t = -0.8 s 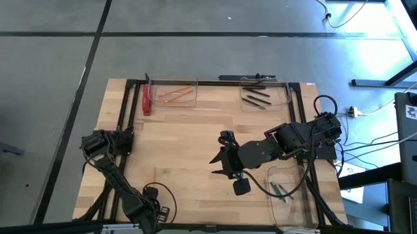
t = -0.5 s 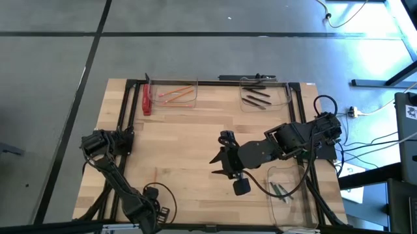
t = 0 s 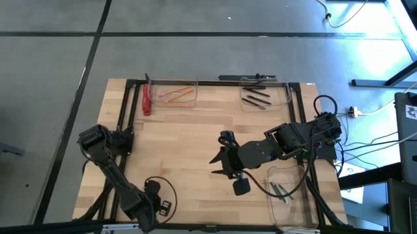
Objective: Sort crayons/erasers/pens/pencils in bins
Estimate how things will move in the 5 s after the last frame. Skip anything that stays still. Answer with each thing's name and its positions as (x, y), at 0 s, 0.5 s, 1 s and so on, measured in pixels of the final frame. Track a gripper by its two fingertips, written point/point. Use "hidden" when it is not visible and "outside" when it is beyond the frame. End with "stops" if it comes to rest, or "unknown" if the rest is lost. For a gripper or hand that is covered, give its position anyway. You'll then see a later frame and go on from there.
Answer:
orange pencil: (154, 184) (157, 146) (160, 108) (163, 79) (166, 75) (172, 84) (177, 90) (179, 93) stops
robot's left gripper: (158, 201)/(158, 201) (165, 182)/(166, 182) (156, 137)/(157, 137) (152, 104)/(152, 104) (154, 92)/(154, 92) (157, 98)/(157, 98) (161, 98)/(162, 99) (162, 96)/(163, 99) (164, 101)/(164, 101) (155, 103)/(155, 103) (150, 112)/(150, 112)
robot's right gripper: (212, 172)/(210, 164) (212, 172)/(210, 164) (209, 156)/(209, 147) (203, 122)/(205, 115) (203, 102)/(204, 95) (205, 90)/(207, 83) (206, 87)/(207, 81) (206, 87)/(207, 81) (226, 90)/(226, 89) (244, 111)/(244, 111) (259, 121)/(259, 121)

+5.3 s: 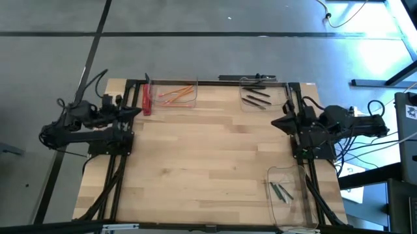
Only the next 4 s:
robot's left gripper: (143, 110)/(143, 110) (145, 111)/(145, 111) (157, 117)/(157, 117) (165, 129)/(165, 129) stops
robot's right gripper: (270, 123)/(270, 123) (282, 122)/(282, 122) (272, 127)/(272, 127) (267, 132)/(267, 131) (261, 132)/(261, 132) stops

